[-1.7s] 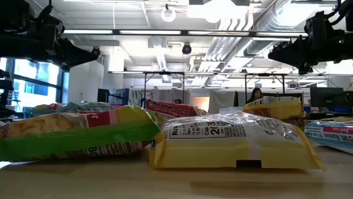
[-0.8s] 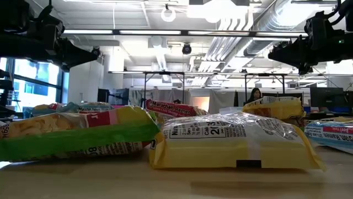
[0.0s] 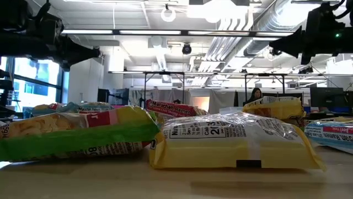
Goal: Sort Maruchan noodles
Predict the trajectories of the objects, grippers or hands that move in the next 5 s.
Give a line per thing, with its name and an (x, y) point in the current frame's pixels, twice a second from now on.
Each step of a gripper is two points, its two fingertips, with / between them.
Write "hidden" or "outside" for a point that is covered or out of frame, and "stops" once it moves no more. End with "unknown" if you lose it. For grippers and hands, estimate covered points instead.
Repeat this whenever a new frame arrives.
red and green ramen packet: (176, 114) (176, 114) (176, 114) (175, 113) (173, 112) (170, 112) (166, 112) stops
robot's left gripper: (98, 54)/(98, 54) (98, 54)/(98, 54) (97, 46)/(97, 46) (97, 43)/(97, 43) (97, 44)/(97, 44) (97, 45)/(97, 45) stops
robot's right gripper: (268, 44)/(268, 44) (253, 52)/(253, 52) (216, 76)/(219, 81) (185, 100)/(190, 113) (184, 105)/(188, 119) (181, 107)/(183, 116) (181, 110)/(181, 110) (180, 100)/(180, 100) (193, 98)/(197, 115) (192, 105)/(196, 124) (186, 102)/(189, 122)

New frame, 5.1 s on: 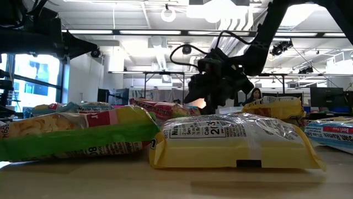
red and green ramen packet: (164, 112) (161, 109) (152, 96) (152, 69) (173, 89) (181, 98) (177, 97) (176, 99) stops
robot's right gripper: (186, 103)/(188, 122) (184, 109)/(185, 115) (173, 91)/(174, 94) (175, 62)/(175, 63) (189, 75)/(189, 75) (187, 87)/(187, 87) (183, 83)/(183, 83) (180, 85)/(180, 85) (181, 87)/(182, 87) (178, 82)/(183, 83) (171, 82)/(174, 80)

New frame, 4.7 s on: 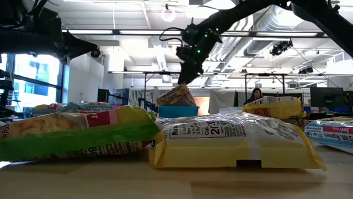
red and green ramen packet: (177, 101) (177, 101) (177, 102) (176, 99) (169, 80) (172, 91) (173, 95) (172, 96) (172, 97) stops
blue plastic bin: (178, 114) (178, 114) (178, 114) (179, 114) (179, 114) (179, 114) (177, 114) (175, 114) (173, 113) (170, 112) (173, 111)
robot's right gripper: (178, 84)/(182, 85) (175, 92)/(178, 89) (173, 103)/(175, 101) (172, 99)/(173, 98) (167, 78)/(168, 79) (169, 89)/(170, 90) (170, 91)/(171, 91) (172, 88)/(173, 88) (171, 93)/(171, 94) (169, 97)/(170, 98) (171, 97)/(172, 97)

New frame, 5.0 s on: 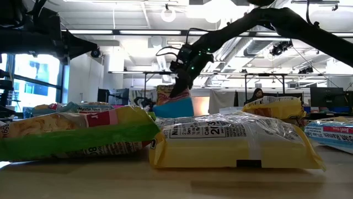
red and green ramen packet: (173, 99) (174, 99) (174, 92) (174, 96) (173, 101) (171, 106) (172, 108) (176, 109) stops
robot's right gripper: (171, 97)/(172, 97) (172, 96)/(173, 97) (171, 90)/(172, 91) (171, 92)/(172, 93) (168, 98)/(170, 99) (167, 104)/(169, 105) (171, 107)/(175, 106) (173, 101)/(177, 101) (181, 98)/(185, 99) (180, 98)/(183, 99) (182, 90)/(186, 91)

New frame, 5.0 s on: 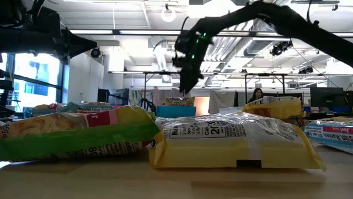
light blue ramen packet: (73, 113) (73, 113) (73, 113) (72, 113) (74, 112) (83, 109) (98, 105) (113, 100) (122, 98) hidden hidden
robot's left gripper: (97, 45)/(97, 45) (102, 59)/(102, 59) (96, 76)/(96, 74) (59, 109)/(69, 102) (63, 112)/(72, 106) (88, 97)/(88, 97) (121, 58)/(121, 58) (125, 44)/(125, 44) (127, 41)/(127, 41) (107, 82)/(109, 76) (105, 109)/(112, 101)
robot's right gripper: (182, 90)/(186, 91) (173, 82)/(173, 82) (182, 65)/(182, 65) (190, 75)/(190, 75) (190, 75)/(190, 75) (187, 69)/(187, 71) (159, 64)/(161, 78) (137, 58)/(137, 74) (130, 51)/(129, 67) (136, 55)/(134, 71) (141, 58)/(140, 73)

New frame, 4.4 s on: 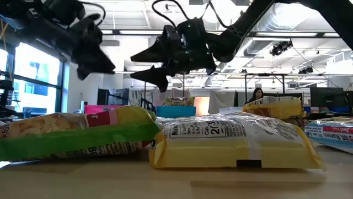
light blue ramen packet: hidden hidden hidden hidden hidden hidden hidden hidden (139, 96) (137, 85) (137, 78)
robot's left gripper: (114, 74)/(115, 69) (101, 106)/(108, 98) (111, 117)/(117, 111) (113, 117)/(115, 112) (119, 107)/(118, 106) (125, 116)/(121, 121) (130, 117)/(128, 120) (131, 102)/(131, 102) (129, 78)/(129, 78) (131, 57)/(131, 57) (131, 44)/(131, 44)
robot's right gripper: (132, 58)/(132, 74) (141, 57)/(139, 72) (142, 60)/(140, 75) (144, 68)/(143, 81) (157, 68)/(157, 75) (158, 70)/(159, 76) (158, 70)/(159, 77) (166, 62)/(165, 72) (171, 73)/(172, 85) (166, 80)/(167, 95) (160, 65)/(159, 80)

